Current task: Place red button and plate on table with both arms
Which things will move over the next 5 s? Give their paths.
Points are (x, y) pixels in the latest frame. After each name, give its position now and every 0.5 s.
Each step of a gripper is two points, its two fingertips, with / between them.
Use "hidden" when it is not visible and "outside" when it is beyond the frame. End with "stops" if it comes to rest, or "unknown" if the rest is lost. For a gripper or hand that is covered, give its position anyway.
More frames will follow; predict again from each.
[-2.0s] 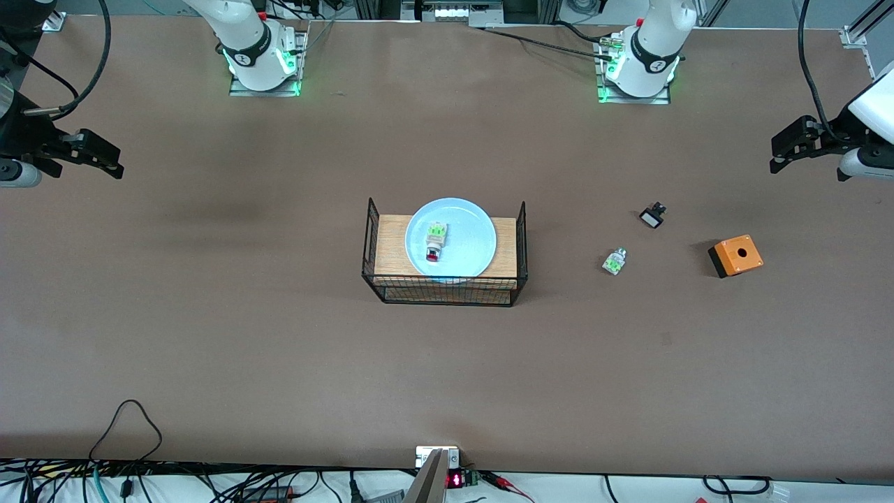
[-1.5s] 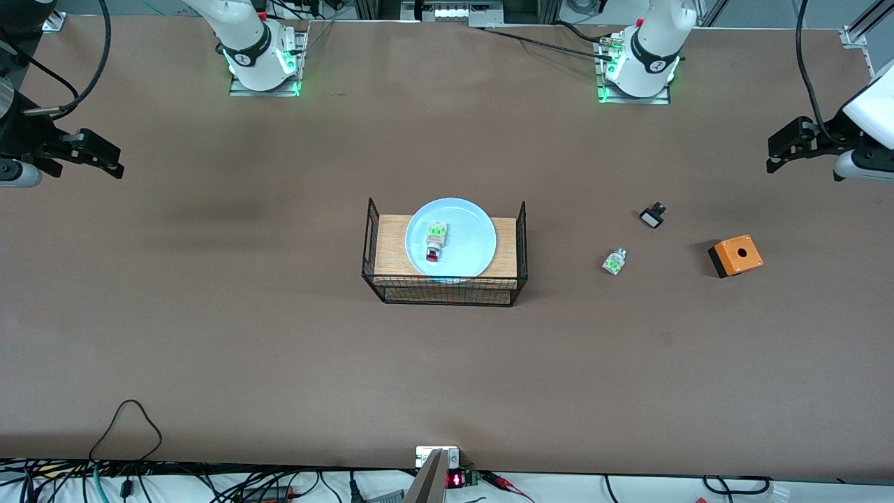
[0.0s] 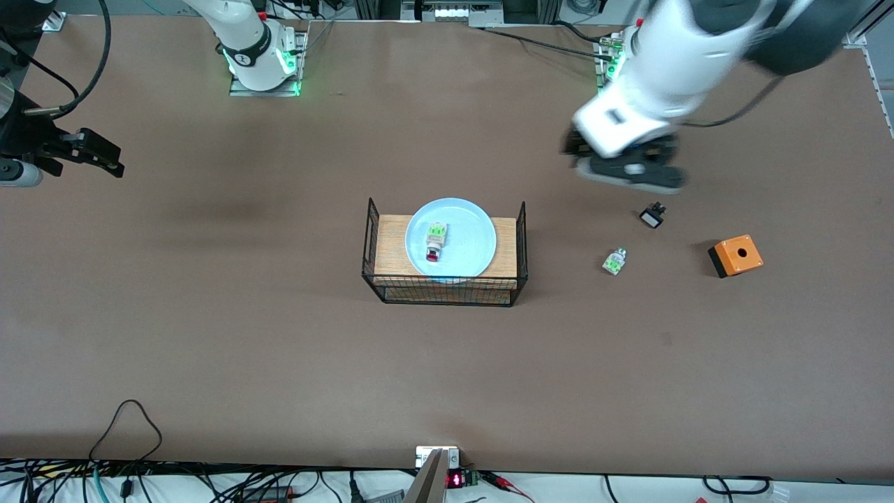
red push button with green and white body: (436, 240) (436, 240) (436, 240) (436, 240) (436, 240) (439, 242) (493, 221) (576, 246) hidden hidden hidden
robot's left gripper: (570, 163)/(623, 173) (444, 189)/(492, 196) (412, 229)/(456, 234) (411, 240)/(452, 244) (419, 237)/(445, 240) (428, 240)/(447, 241) (477, 219)/(499, 216) (552, 235)/(575, 232) (637, 267)/(661, 269) (678, 293)/(701, 298) (657, 311)/(676, 317)
robot's right gripper: (62, 171)/(118, 172) (60, 171)/(116, 172) (61, 169)/(117, 171) (61, 169)/(117, 170) (61, 168)/(117, 170) (61, 168)/(118, 170) (62, 168)/(118, 170) (119, 164)/(169, 172) (260, 152)/(302, 175) (358, 174)/(389, 206) (397, 193)/(417, 229)

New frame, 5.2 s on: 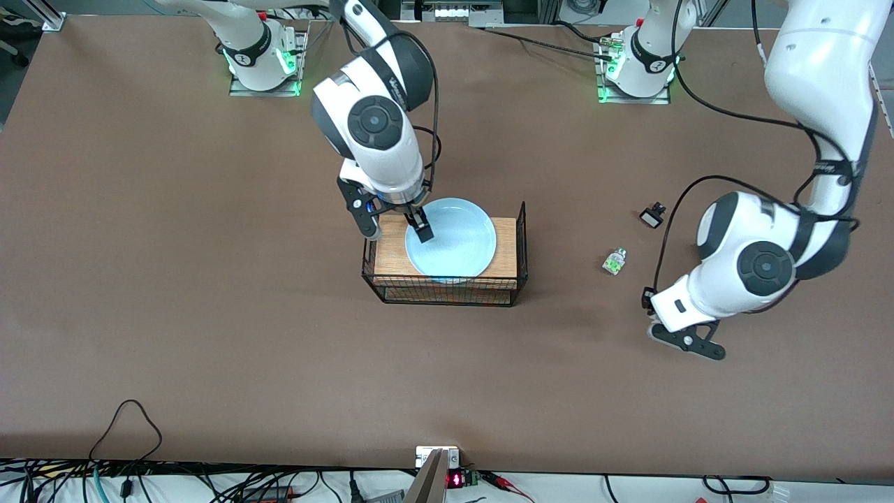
light blue plate: (450, 240) (450, 240) (450, 240) (450, 240) (450, 240) (452, 241) (454, 242) (451, 230) (358, 226) (265, 224) (231, 231)
robot's left gripper: (650, 311)/(668, 317) (650, 292)/(666, 297) (651, 286)/(667, 291) (650, 285)/(666, 291) (645, 282)/(670, 291) (643, 278)/(683, 289) (654, 256)/(701, 267) (664, 235)/(716, 247) (702, 205)/(762, 211) (750, 183)/(812, 181) (762, 174)/(823, 171)
robot's right gripper: (404, 197)/(422, 234) (410, 197)/(429, 232) (417, 204)/(437, 237) (416, 206)/(433, 237) (418, 212)/(428, 230) (421, 217)/(425, 224) (427, 212)/(428, 213) (425, 194)/(426, 195) (346, 179)/(347, 180) (202, 203)/(203, 204) (183, 226)/(184, 226)

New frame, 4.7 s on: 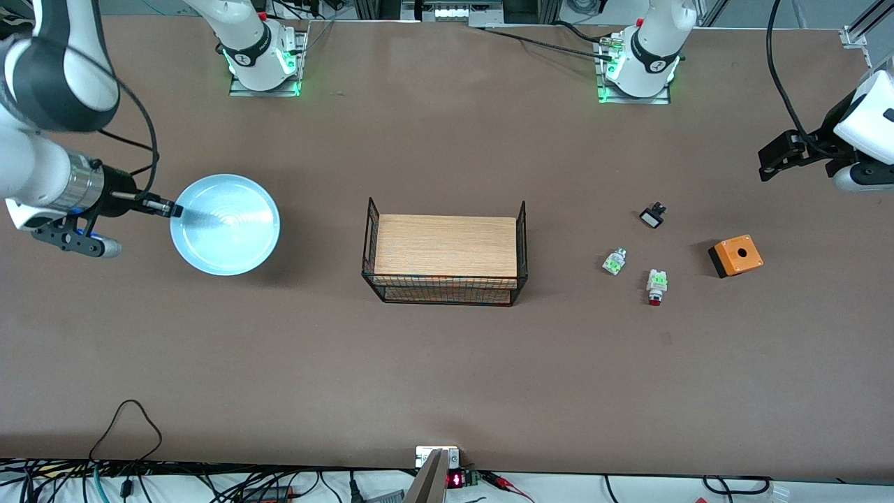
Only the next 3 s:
light blue plate: (225, 224) (237, 238) (237, 236) stops
robot's right gripper: (177, 211)/(178, 212) (195, 234)/(196, 234) (196, 228)/(196, 228) (184, 234)/(198, 232) (163, 234)/(201, 233) (119, 215)/(169, 213) (43, 181)/(101, 181)

